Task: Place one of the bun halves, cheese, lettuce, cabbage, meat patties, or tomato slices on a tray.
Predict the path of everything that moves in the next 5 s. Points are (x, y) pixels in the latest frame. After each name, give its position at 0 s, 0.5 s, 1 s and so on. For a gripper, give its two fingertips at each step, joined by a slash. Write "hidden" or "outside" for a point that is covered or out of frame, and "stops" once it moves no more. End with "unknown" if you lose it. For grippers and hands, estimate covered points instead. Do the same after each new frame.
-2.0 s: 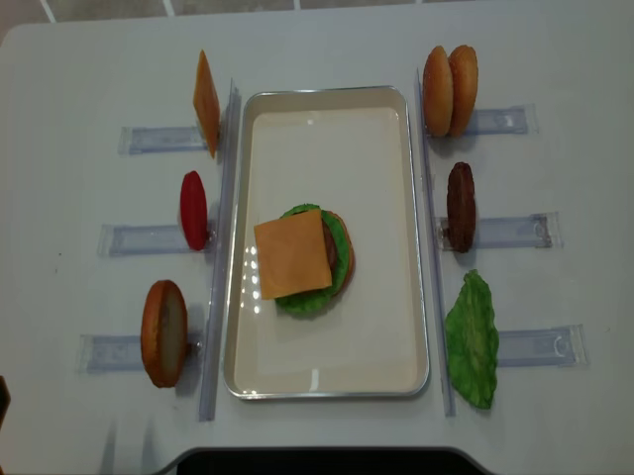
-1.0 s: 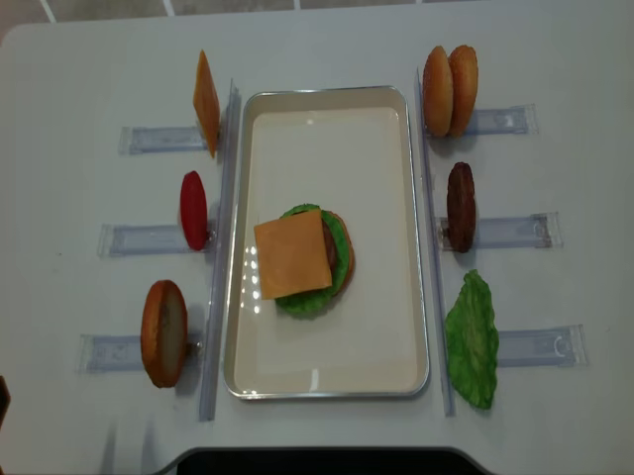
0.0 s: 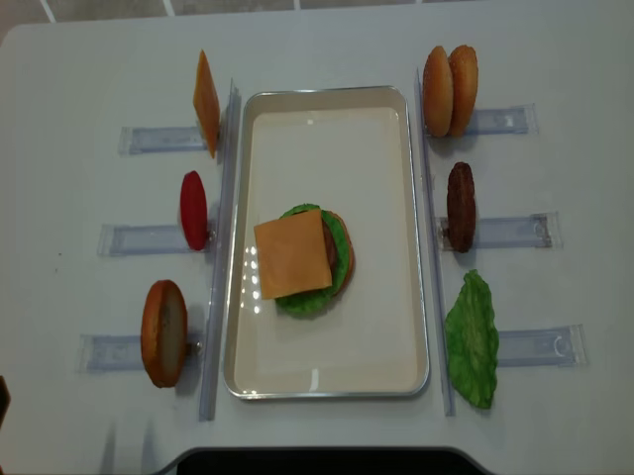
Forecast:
black robot gripper: outside outside outside outside (580, 53)/(614, 52) (533, 59)/(569, 58) (435, 68)/(474, 65) (422, 68)/(458, 65) (419, 83)/(454, 77) (419, 89)/(455, 80) (425, 94)/(451, 85)

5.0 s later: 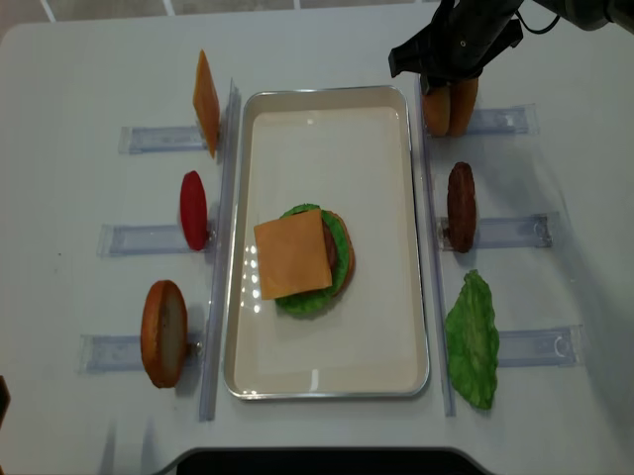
sesame top bun half: (436, 92) (435, 86) (443, 78) (390, 127) (306, 194) (291, 203) (286, 214) (284, 221) (287, 229) (287, 228) (300, 227)
black robot gripper: (425, 94)/(451, 85) (425, 88)/(452, 78) (432, 74)/(461, 65) (380, 123)/(409, 113) (297, 191)/(326, 183) (285, 203)/(315, 196) (281, 212)/(312, 206) (279, 217)/(310, 212) (282, 224)/(312, 220) (281, 223)/(311, 219) (286, 231)/(312, 224)

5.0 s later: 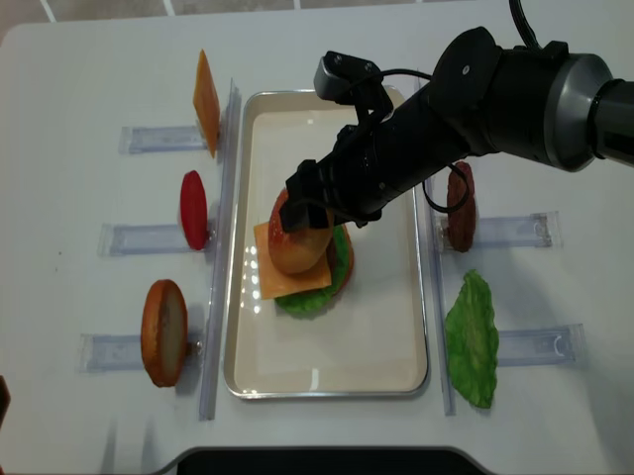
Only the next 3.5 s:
sesame top bun half: (300, 227) (310, 239) stops
black robot gripper: (286, 231)/(312, 224) (314, 242)/(333, 236) (348, 178)/(382, 164) (382, 115)/(432, 92) (458, 63)/(512, 47) outside outside outside

